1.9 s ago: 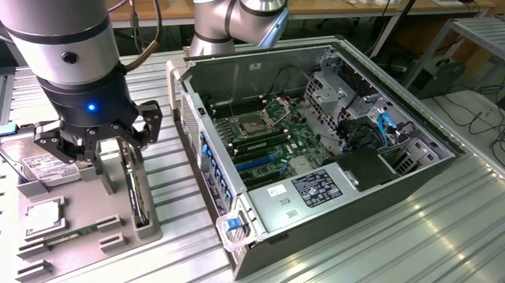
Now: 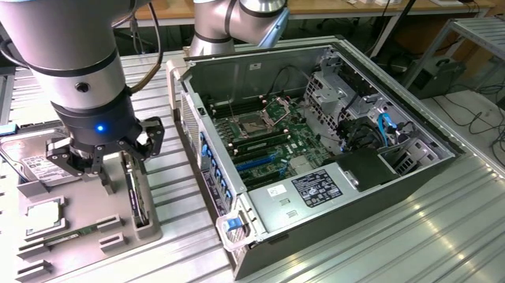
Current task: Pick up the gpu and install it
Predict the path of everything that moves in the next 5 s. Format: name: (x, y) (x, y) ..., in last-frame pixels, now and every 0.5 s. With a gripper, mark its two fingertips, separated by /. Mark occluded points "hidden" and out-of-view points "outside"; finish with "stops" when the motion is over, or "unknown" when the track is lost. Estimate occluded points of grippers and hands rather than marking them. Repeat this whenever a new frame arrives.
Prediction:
gripper: (142, 170)/(108, 180) (142, 172)/(109, 182) (143, 174)/(109, 184) (143, 174)/(110, 184) (144, 175)/(111, 184) (145, 176)/(112, 186) (145, 178)/(113, 187) (148, 187)/(117, 196) (148, 190)/(122, 198) (142, 192)/(131, 195) (142, 192)/(131, 195)

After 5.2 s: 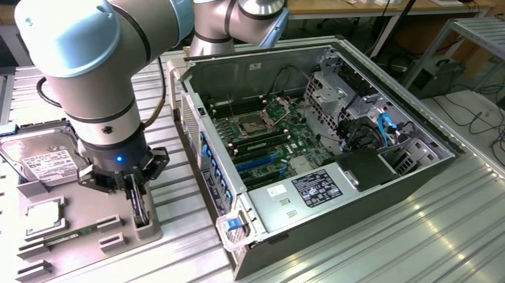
graphics card: (135, 189) (134, 189) (134, 188) (133, 187) (133, 187) (133, 186) (132, 184) (131, 182) (130, 180) stops
gripper: (142, 191)/(131, 195) (141, 190)/(131, 193) (141, 189)/(130, 192) (141, 188)/(130, 191) (140, 187)/(130, 190) (140, 186)/(129, 189) (139, 184)/(128, 187) (139, 182)/(127, 185) (138, 180)/(127, 184) (138, 179)/(126, 182) (137, 176)/(125, 180)

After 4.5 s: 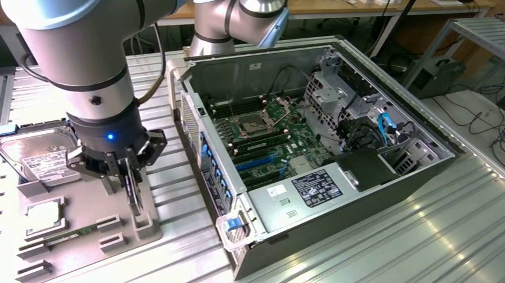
graphics card: (129, 178) (128, 176) (128, 175) (127, 173) (126, 171) (125, 168) (123, 165) (122, 162) (121, 159) (119, 155) (117, 150)
gripper: (138, 179)/(126, 182) (137, 176)/(125, 180) (136, 174)/(124, 177) (135, 172)/(124, 176) (135, 170)/(123, 174) (134, 167)/(122, 171) (133, 164)/(120, 167) (131, 161)/(119, 164) (130, 158)/(118, 161) (129, 154)/(116, 157) (128, 150)/(114, 153)

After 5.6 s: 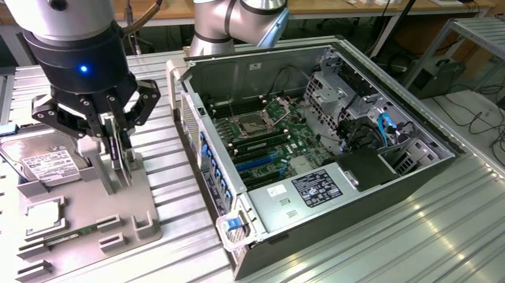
graphics card: (115, 145) (113, 138) (111, 130) (108, 123) (105, 114) (104, 108) (103, 105) (104, 105) (107, 104) (111, 104) (114, 103)
gripper: (126, 144)/(112, 147) (124, 137)/(109, 141) (121, 130)/(106, 133) (118, 121)/(102, 124) (115, 113)/(99, 116) (113, 107)/(97, 110) (113, 105)/(96, 108) (113, 105)/(96, 108) (117, 105)/(101, 108) (121, 104)/(105, 107) (124, 103)/(108, 106)

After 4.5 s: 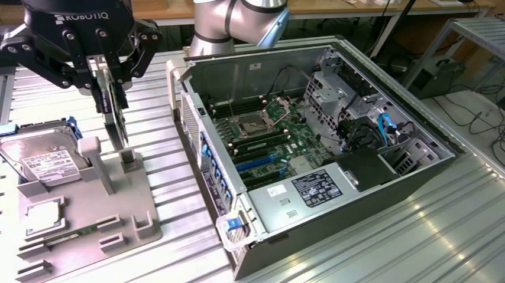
graphics card: (111, 104) (114, 103) (116, 102) (120, 101) (124, 100) (130, 99) (135, 98) (140, 97) (145, 97) (150, 96) (155, 95)
gripper: (121, 104)/(105, 107) (124, 103)/(108, 106) (127, 103)/(111, 106) (130, 102)/(114, 105) (134, 102)/(119, 105) (140, 101)/(124, 104) (144, 100)/(129, 103) (148, 100)/(133, 102) (153, 99)/(137, 102) (157, 98)/(142, 101) (162, 97)/(147, 100)

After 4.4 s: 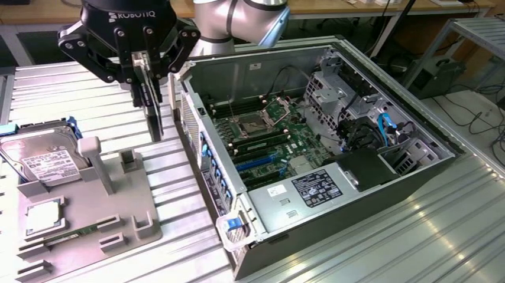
graphics card: (148, 96) (154, 95) (160, 94) (166, 94) (171, 93) (176, 92) (180, 91) (185, 90) (189, 90) (194, 89) (199, 88)
gripper: (156, 98)/(141, 101) (161, 98)/(146, 100) (166, 97)/(152, 99) (172, 96)/(158, 98) (176, 95)/(162, 98) (180, 94)/(167, 97) (185, 94)/(171, 96) (189, 93)/(175, 95) (193, 92)/(180, 95) (197, 91)/(184, 94) (201, 91)/(188, 93)

